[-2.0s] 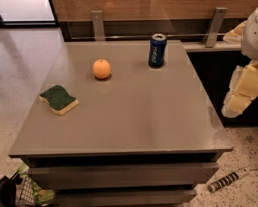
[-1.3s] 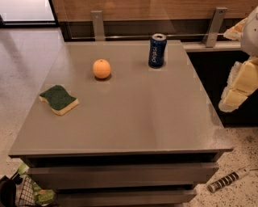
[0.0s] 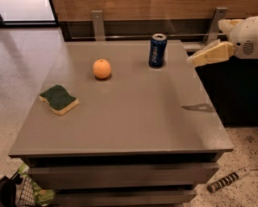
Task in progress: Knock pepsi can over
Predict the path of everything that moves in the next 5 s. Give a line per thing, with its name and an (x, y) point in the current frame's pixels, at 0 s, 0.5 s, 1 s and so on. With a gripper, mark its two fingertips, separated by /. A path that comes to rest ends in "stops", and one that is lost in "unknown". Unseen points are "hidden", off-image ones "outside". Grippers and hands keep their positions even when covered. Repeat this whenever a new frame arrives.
white gripper with yellow fingers: (189, 61)/(221, 23) (184, 62)/(214, 29) (179, 59)/(209, 30) (175, 54)/(203, 29) (170, 49)/(198, 27) (161, 51)/(187, 30) (156, 53)/(181, 34) (152, 54)/(178, 35) (150, 57)/(174, 39) (150, 57)/(167, 45) (151, 55)/(164, 47)

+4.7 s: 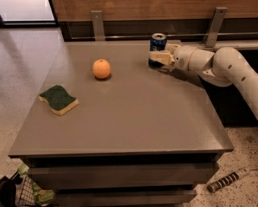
blue pepsi can: (158, 51) (157, 50) (156, 50) (155, 48) (158, 45) (162, 43) (165, 45) (164, 47) (159, 53) (154, 61) (152, 65)
white gripper with yellow fingers: (151, 55)/(164, 47) (150, 54)/(164, 47) (149, 54)/(162, 47) (149, 52)/(161, 44) (152, 50)/(162, 41) (156, 49)/(165, 39) (159, 52)/(166, 40) (158, 54)/(164, 42) (154, 60)/(160, 48) (150, 68)/(154, 55) (148, 72)/(153, 58)

